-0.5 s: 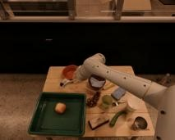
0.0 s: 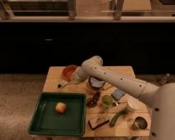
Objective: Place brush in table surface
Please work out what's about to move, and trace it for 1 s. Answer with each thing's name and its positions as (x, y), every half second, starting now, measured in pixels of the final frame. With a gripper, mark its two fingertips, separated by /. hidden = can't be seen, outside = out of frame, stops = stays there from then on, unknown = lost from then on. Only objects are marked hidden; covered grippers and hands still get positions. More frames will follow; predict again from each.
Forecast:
white brush with black bristles: (65, 84) (62, 86) (61, 88)
robot's right gripper: (72, 82)/(72, 81) (69, 84)/(69, 83) (68, 88)/(67, 83)

